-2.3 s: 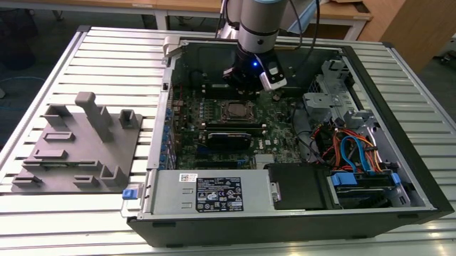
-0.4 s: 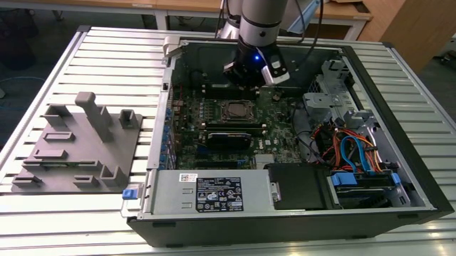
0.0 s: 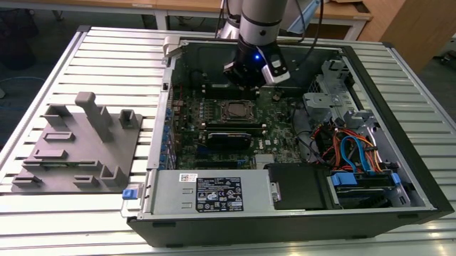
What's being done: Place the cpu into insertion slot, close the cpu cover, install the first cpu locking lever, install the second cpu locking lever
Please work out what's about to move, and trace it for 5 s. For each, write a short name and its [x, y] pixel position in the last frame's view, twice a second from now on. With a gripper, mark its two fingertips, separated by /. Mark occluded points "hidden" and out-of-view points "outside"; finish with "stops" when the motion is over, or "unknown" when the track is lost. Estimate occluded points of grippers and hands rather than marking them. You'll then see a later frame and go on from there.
gripper: [245, 100]/[245, 100] [245, 102]/[245, 102] [245, 101]/[245, 101] [245, 99]/[245, 99] [246, 101]/[245, 101] [246, 103]/[246, 103] [246, 107]/[246, 107] [247, 108]/[246, 108] [247, 108]/[246, 108] [247, 110]/[247, 110] [247, 112]/[247, 112]

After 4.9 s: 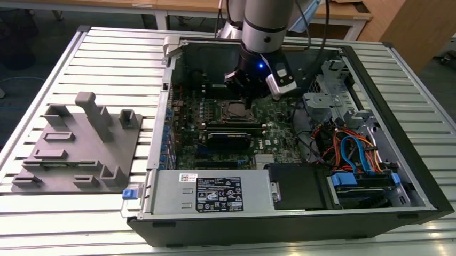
metal cpu locking lever: [251, 114] [251, 114] [251, 114] [251, 114] [250, 114] [250, 114] [248, 114] [246, 115] [244, 115] [242, 116] [240, 117]
gripper: [247, 112]/[247, 112] [247, 114]/[247, 114] [248, 116]/[247, 116] [247, 116]/[247, 116] [248, 116]/[247, 116] [247, 118]/[247, 118] [242, 119]/[242, 119] [240, 120]/[240, 120] [237, 121]/[237, 121] [235, 122]/[234, 122] [232, 124]/[231, 124]

